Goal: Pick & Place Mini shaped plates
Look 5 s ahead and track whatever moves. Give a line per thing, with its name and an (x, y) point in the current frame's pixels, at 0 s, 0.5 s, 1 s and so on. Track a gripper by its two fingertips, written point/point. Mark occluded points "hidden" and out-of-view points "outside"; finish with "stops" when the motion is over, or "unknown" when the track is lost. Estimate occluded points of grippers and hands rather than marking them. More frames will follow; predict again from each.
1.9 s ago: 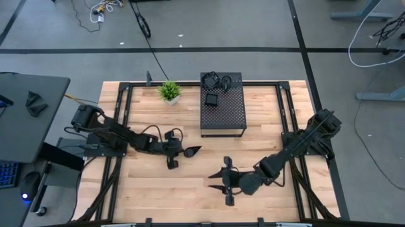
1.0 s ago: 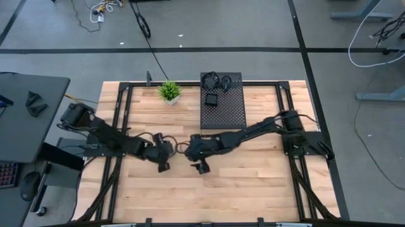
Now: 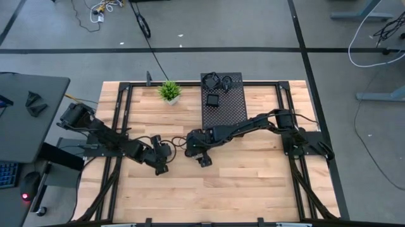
black teardrop mini plate: (191, 153) (192, 155) (195, 169) (197, 177) (196, 177) (194, 176) (194, 159) (222, 96) (215, 82) (211, 81) (211, 81)
robot's right gripper: (196, 159)/(192, 146) (196, 163)/(192, 149) (199, 176)/(193, 162) (202, 179)/(196, 165) (205, 175)/(201, 167) (204, 174)/(203, 170) (203, 163)/(204, 160) (230, 104)/(233, 103) (221, 92)/(223, 92) (225, 88)/(227, 88) (226, 88)/(228, 89)

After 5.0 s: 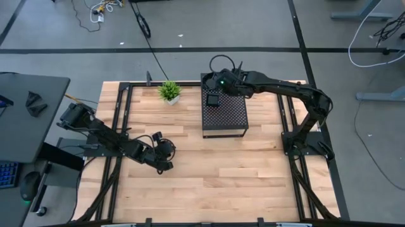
robot's left gripper: (175, 147)/(175, 147) (175, 147)/(175, 148) (175, 147)/(175, 148) (175, 147)/(175, 148) (175, 147)/(175, 148) (175, 147)/(175, 148) (175, 147)/(175, 148) (175, 148)/(175, 148) (183, 151)/(183, 151) (185, 151)/(185, 152) (188, 149)/(188, 149)
robot's right gripper: (226, 88)/(228, 89) (225, 89)/(228, 89) (225, 88)/(227, 89) (226, 88)/(229, 89) (226, 88)/(229, 89) (224, 87)/(229, 89) (221, 84)/(225, 85) (227, 102)/(227, 101) (253, 147)/(253, 146) (256, 154)/(256, 154) (258, 141)/(258, 141)

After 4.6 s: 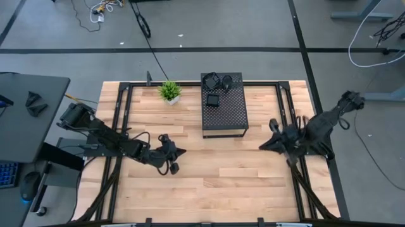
robot's left gripper: (186, 151)/(186, 151) (188, 148)/(189, 148) (186, 146)/(186, 147) (184, 149)/(184, 149) (168, 141)/(168, 142) (157, 138)/(157, 138) (156, 141)/(156, 141) (157, 135)/(157, 136) (158, 130)/(158, 130) stops
robot's right gripper: (259, 150)/(259, 150) (257, 140)/(257, 140) (259, 136)/(259, 136) (254, 134)/(254, 134) stops

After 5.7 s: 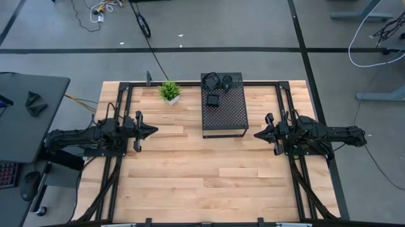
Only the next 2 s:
robot's left gripper: (158, 129)/(158, 130) (158, 130)/(158, 131) (157, 142)/(157, 143) stops

